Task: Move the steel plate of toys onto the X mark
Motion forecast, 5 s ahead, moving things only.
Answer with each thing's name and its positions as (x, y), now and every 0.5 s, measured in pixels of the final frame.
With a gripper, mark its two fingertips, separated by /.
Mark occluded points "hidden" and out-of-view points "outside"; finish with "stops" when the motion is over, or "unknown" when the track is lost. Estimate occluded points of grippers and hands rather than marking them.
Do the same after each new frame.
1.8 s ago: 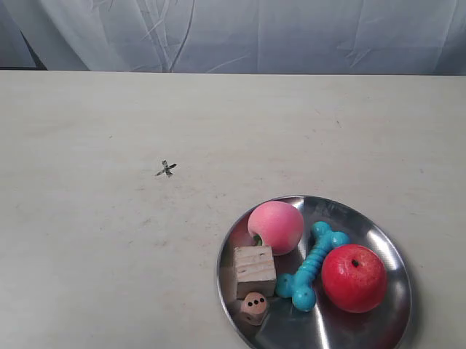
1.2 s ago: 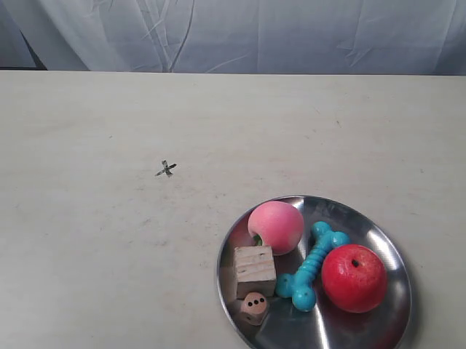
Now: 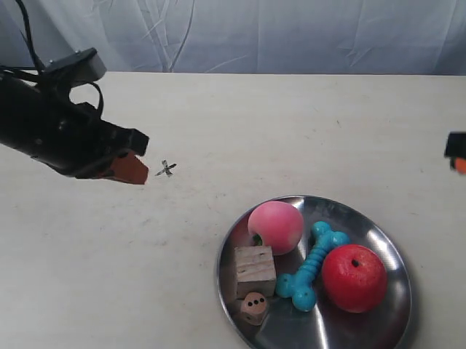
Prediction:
round steel plate of toys: (315, 278) (315, 278) (315, 278) (315, 278) (315, 278) (315, 278) (322, 277) (324, 277) (323, 276) (322, 273) (313, 269)
robot's left gripper: (145, 177)/(145, 177) (171, 182)/(171, 182) (185, 227)/(185, 227) (204, 270)/(212, 262) (215, 272)/(232, 261) (222, 273)/(235, 265) (231, 282)/(243, 277) (231, 281)/(243, 277) (231, 280)/(243, 276) (234, 277)/(235, 277) (228, 277)/(241, 273)
robot's right gripper: (454, 160)/(454, 160) (434, 218)/(434, 218) (429, 227)/(436, 231) (418, 247)/(444, 261) (420, 243)/(446, 257) (415, 258)/(441, 274) (409, 268)/(435, 282) (411, 282)/(440, 294) (409, 303)/(413, 305) (405, 295)/(408, 297) (400, 291)/(403, 292)

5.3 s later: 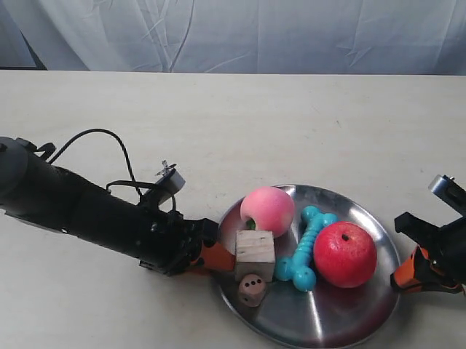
round steel plate of toys: (308, 266) (306, 259) (304, 257) (279, 231) (255, 204) (205, 164) (176, 138) (159, 143) (162, 166) (160, 174) (154, 176)
robot's left gripper: (229, 271)/(242, 266) (234, 264)/(236, 263) (231, 266)/(233, 265) (227, 261)/(229, 260) (192, 225)/(196, 223) (142, 180)/(145, 178) (107, 144)/(109, 143) (91, 159)/(94, 156) (106, 188)/(111, 185) (95, 193)/(112, 186) (50, 178)/(69, 170)
robot's right gripper: (391, 285)/(393, 286) (389, 285)/(391, 286) (384, 277)/(386, 279) (371, 253)/(373, 254) (332, 209)/(334, 210) (278, 175)/(279, 176) (245, 141)/(246, 142) (228, 154)/(229, 155) (230, 181)/(232, 182) (216, 171)/(236, 184) (237, 172)/(259, 180)

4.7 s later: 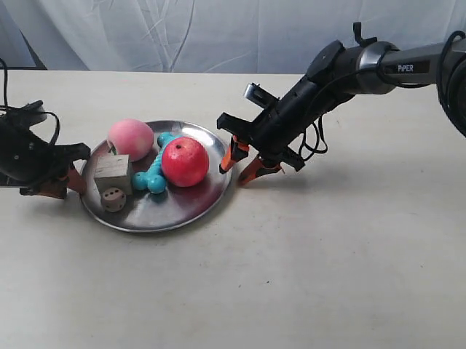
robot's left gripper: (69, 194)/(88, 188) (48, 170)/(68, 162) (10, 70)/(10, 70) outside outside outside outside outside outside outside outside
robot's right gripper: (221, 170)/(242, 181) (247, 163)/(270, 168) (297, 97)/(298, 97) (352, 49)/(352, 49) outside outside outside outside outside outside outside

